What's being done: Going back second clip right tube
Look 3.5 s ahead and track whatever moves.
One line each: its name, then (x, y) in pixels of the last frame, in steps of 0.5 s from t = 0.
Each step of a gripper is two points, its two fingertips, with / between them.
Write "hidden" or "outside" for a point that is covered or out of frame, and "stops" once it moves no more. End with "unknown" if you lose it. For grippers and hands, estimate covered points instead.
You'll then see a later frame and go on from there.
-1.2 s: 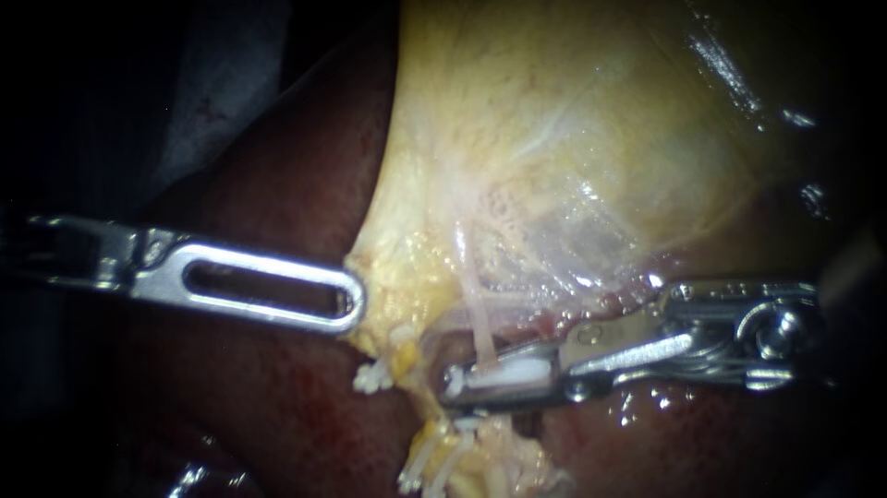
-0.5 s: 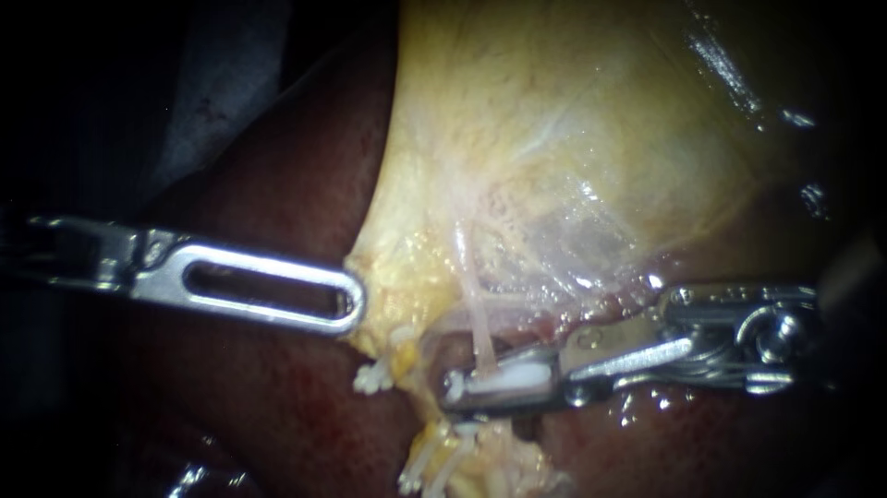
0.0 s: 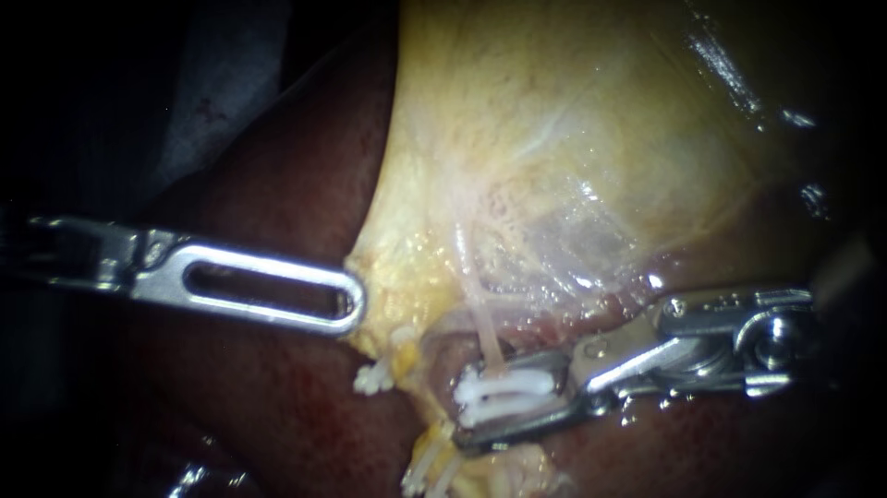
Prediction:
white surgical clip: (510, 407) (507, 407) (504, 407) (504, 408) (504, 407) (512, 409) (520, 412) (527, 414)
white surgical clip: (504, 386) (501, 384) (499, 383) (499, 383) (499, 383) (508, 386) (517, 389) (524, 391)
yellow gallbladder with tubes: (568, 159) (568, 159) (568, 159) (568, 159) (568, 159) (578, 162) (588, 164) (596, 166)
left gripper: (364, 304)/(358, 299) (365, 304)/(358, 299) (366, 305)/(359, 299) (366, 306)/(359, 300) (366, 306)/(359, 300) (400, 319)/(392, 314) (433, 332)/(425, 327) (460, 343)/(452, 338)
right gripper: (462, 375)/(457, 440) (455, 370)/(455, 446) (472, 356)/(475, 442) (527, 320)/(531, 413) (583, 246)/(592, 346) (589, 245)/(598, 344) (595, 243)/(604, 343) (600, 242)/(608, 342)

